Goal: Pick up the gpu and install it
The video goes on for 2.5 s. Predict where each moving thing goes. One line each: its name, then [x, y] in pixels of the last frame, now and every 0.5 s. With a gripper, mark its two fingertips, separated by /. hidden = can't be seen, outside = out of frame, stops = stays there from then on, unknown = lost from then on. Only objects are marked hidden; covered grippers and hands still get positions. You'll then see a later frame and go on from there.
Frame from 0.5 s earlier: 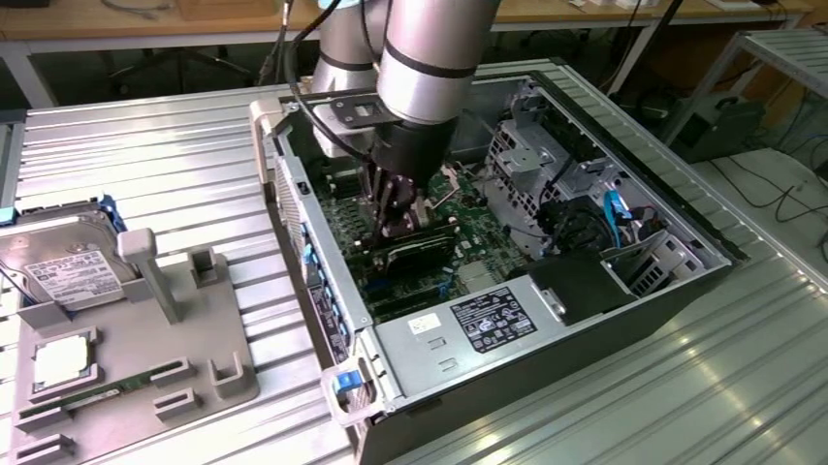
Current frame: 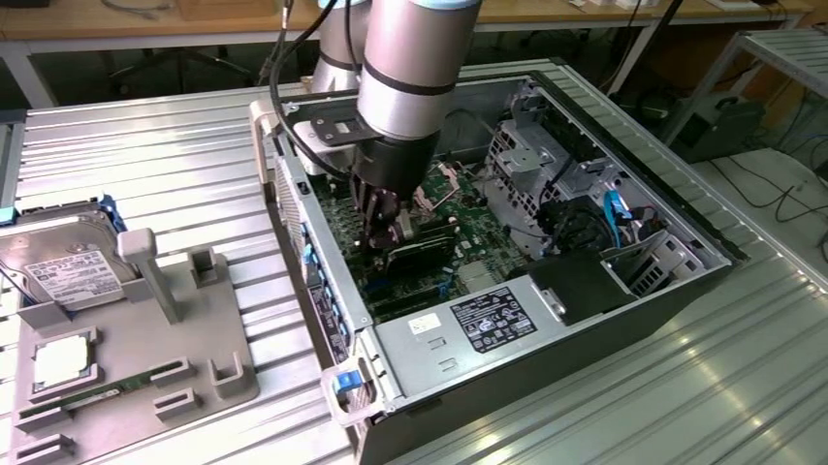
gripper: [370, 252]/[370, 252] [369, 254]/[370, 254] [369, 250]/[369, 250] [370, 242]/[370, 242] [371, 240]/[371, 240] [386, 236]/[386, 237]

